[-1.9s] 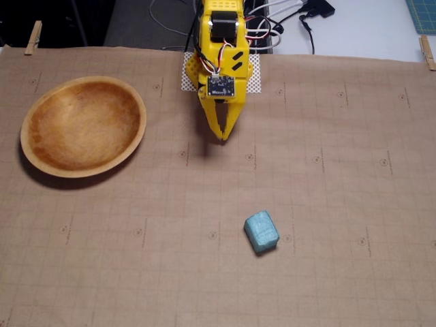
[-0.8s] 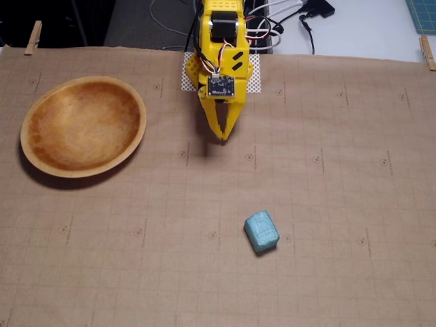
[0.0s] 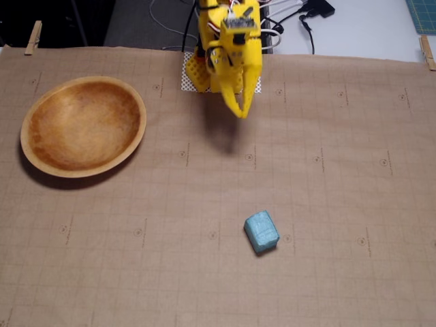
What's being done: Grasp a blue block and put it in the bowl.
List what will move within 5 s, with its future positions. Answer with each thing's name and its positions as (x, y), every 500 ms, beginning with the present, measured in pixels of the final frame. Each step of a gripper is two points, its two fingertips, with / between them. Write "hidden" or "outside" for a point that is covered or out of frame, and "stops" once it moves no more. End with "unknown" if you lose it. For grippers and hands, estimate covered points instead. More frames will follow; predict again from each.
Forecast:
blue block: (262, 232) (262, 232) (262, 232) (262, 232) (262, 232) (262, 232) (262, 232) (262, 232) (262, 232) (262, 232) (277, 233)
gripper: (243, 120)/(243, 120) (249, 126)/(249, 126) (258, 155)/(246, 156) (277, 155)/(210, 167) (298, 193)/(226, 212) (290, 212)/(224, 230) (282, 217)/(220, 233) (284, 228)/(222, 245) (285, 231)/(222, 246) (285, 233)/(228, 245) (286, 239)/(265, 244)

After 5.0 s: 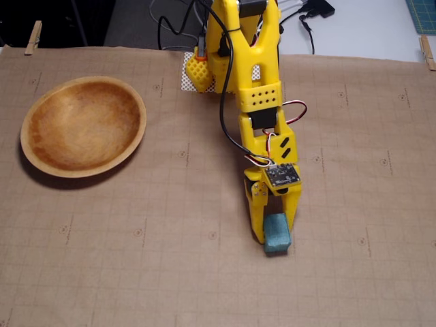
blue block: (277, 233) (285, 222) (283, 195) (212, 183) (150, 164) (102, 135) (78, 113) (80, 117) (80, 132) (77, 139) (90, 136)
gripper: (286, 239)/(265, 244) (288, 236)/(272, 240) (300, 203)/(283, 208) (253, 187)/(233, 189) (135, 179)/(118, 172) (107, 150)/(96, 141) (85, 126)/(77, 116) (86, 129)/(80, 119) (86, 147)/(81, 136) (82, 151)/(67, 124) (86, 148)/(64, 111)

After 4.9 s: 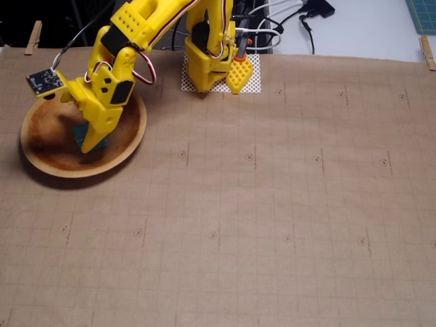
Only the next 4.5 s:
gripper: (84, 149)/(62, 112) (94, 124)/(66, 88) (151, 94)/(100, 72) (236, 89)/(179, 91) (270, 104)/(253, 106) (235, 130)/(235, 130) (217, 143)/(217, 143) (218, 151)/(218, 151) (218, 140)/(218, 140) (218, 140)/(218, 140)

